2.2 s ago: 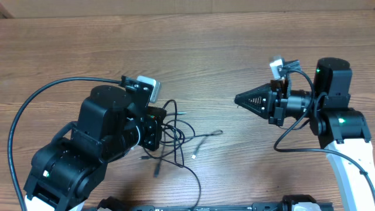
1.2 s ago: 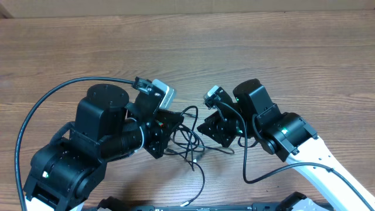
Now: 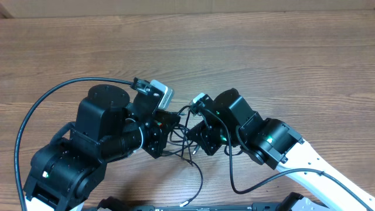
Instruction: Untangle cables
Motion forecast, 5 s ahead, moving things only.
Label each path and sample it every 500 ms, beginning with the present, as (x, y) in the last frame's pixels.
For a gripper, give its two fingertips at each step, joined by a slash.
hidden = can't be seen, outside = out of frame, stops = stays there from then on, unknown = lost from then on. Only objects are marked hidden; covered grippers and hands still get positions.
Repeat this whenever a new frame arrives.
tangled black cables: (184, 138) (189, 123) (175, 140) (154, 137) (161, 110) (175, 108) (176, 110) (187, 99) (213, 79) (238, 80) (246, 87)
robot's left gripper: (178, 119)/(178, 119) (178, 119)/(178, 119) (138, 119)/(138, 119) (96, 114)/(96, 113) (149, 73)/(149, 73) (164, 81)/(164, 81) (168, 83)/(168, 83) (173, 90)/(173, 90) (162, 106)/(162, 106) (131, 113)/(132, 113) (123, 117)/(154, 102)
robot's right gripper: (189, 135)/(191, 133) (194, 123)/(194, 122) (238, 96)/(238, 96) (300, 120)/(300, 120) (254, 123)/(270, 114) (202, 113)/(220, 105) (183, 114)/(201, 100) (193, 91)/(213, 81) (217, 66)/(240, 65) (301, 60)/(320, 71) (256, 74)/(280, 79)

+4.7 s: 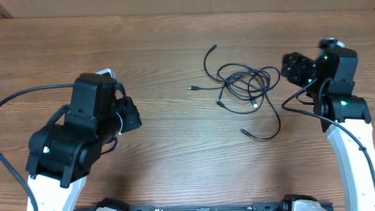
robot's left gripper: (127, 110)/(134, 107) (125, 119)/(155, 105) (101, 134)/(131, 120) (83, 162)/(118, 145) stops
robot's right gripper: (281, 59)/(303, 68) (251, 81)/(275, 85) (237, 101)/(261, 103) (238, 111)/(265, 112) (250, 133)/(278, 132) (255, 142)/(284, 139) (245, 134)/(270, 131) (232, 112)/(254, 115) (225, 103)/(246, 103) (226, 95)/(249, 90) (233, 97)/(250, 91)

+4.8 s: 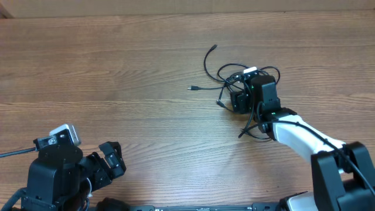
tangled black cables: (246, 87) (234, 87) (222, 87) (212, 95) (204, 117) (199, 131) (198, 133) (199, 134) (201, 134) (203, 134) (200, 138)
robot's left gripper: (83, 162)/(118, 145) (83, 162)/(118, 145) (83, 162)/(118, 145) (83, 162)/(118, 145) (83, 161)/(118, 144) (83, 155)/(117, 138) (99, 145)/(124, 121) (147, 135)/(170, 115) (147, 148)/(172, 135) (161, 147)/(182, 135) (135, 163)/(152, 155)
robot's right gripper: (233, 94)/(254, 87) (229, 101)/(237, 98) (232, 84)/(232, 84) (222, 102)/(222, 102) (208, 105)/(208, 105) (197, 123)/(197, 123) (197, 122)/(197, 122) (197, 122)/(197, 122) (198, 121)/(198, 121) (198, 120)/(198, 120) (199, 112)/(199, 112)

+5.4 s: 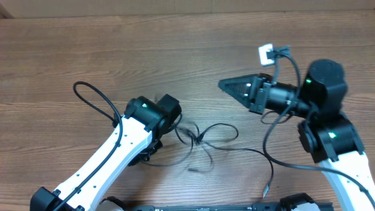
tangled black cables: (195, 144) (194, 147) (192, 151) (192, 152) (188, 148) (182, 128) (189, 118) (195, 121) stops
robot's left gripper: (128, 159)/(136, 154) (125, 152)/(146, 137) (164, 141)/(187, 127) (183, 148)/(202, 137) (186, 148)/(190, 145) (175, 113)/(176, 113) (152, 110)/(180, 115) (173, 95)/(196, 92) (191, 106)/(208, 102) (205, 107)/(206, 107) (201, 107)/(206, 105)
robot's right gripper: (222, 84)/(222, 84) (237, 96)/(238, 97) (245, 104)/(247, 105) (246, 106)/(248, 108) (246, 109)/(248, 110) (247, 113)/(249, 114) (248, 113)/(250, 114) (249, 112)/(251, 114) (253, 112)/(255, 114) stops

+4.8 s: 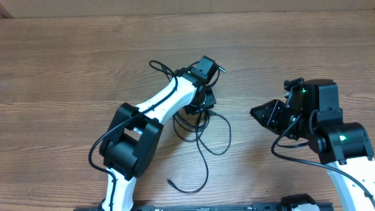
tangled black cables: (196, 121) (196, 121) (186, 115) (175, 94) (183, 100) (189, 103) (187, 101) (204, 103) (205, 105) (203, 118) (207, 144)
robot's left gripper: (199, 109)/(207, 106) (204, 106)/(205, 105) (190, 94)/(191, 93) (180, 77)/(180, 77) (191, 91)/(191, 91) (198, 95)/(198, 96) (183, 103)/(183, 103) (143, 100)/(143, 100) (115, 113)/(115, 113) (84, 116)/(84, 116) (67, 110)/(68, 110)
robot's right gripper: (253, 113)/(256, 114) (253, 117)/(256, 118) (254, 119)/(257, 121) (241, 111)/(243, 111) (216, 112)/(220, 109) (188, 106)/(192, 100) (200, 90)/(200, 90) (289, 96)/(289, 96) (293, 102)/(293, 102) (300, 98)/(300, 98) (310, 99)/(319, 106)

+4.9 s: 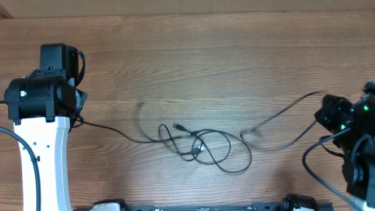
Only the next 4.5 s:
tangled black cables: (206, 144) (211, 147) (211, 147) (211, 147) (211, 147) (211, 147) (211, 142) (212, 137) stops
robot's left gripper: (64, 114)/(64, 113) (89, 104)/(91, 102) (129, 115)/(155, 100) (161, 145)/(190, 142) (164, 151)/(187, 157) (184, 155)/(184, 155) (204, 88)/(205, 88) (190, 59)/(190, 59) (165, 75)/(165, 75) (167, 84)/(167, 84)
robot's right gripper: (322, 99)/(325, 102) (278, 99)/(295, 111) (275, 107)/(292, 117) (275, 108)/(292, 118) (274, 110)/(292, 121) (274, 111)/(291, 122) (271, 112)/(288, 123) (253, 122)/(269, 114) (221, 120)/(232, 90) (181, 114)/(189, 79)

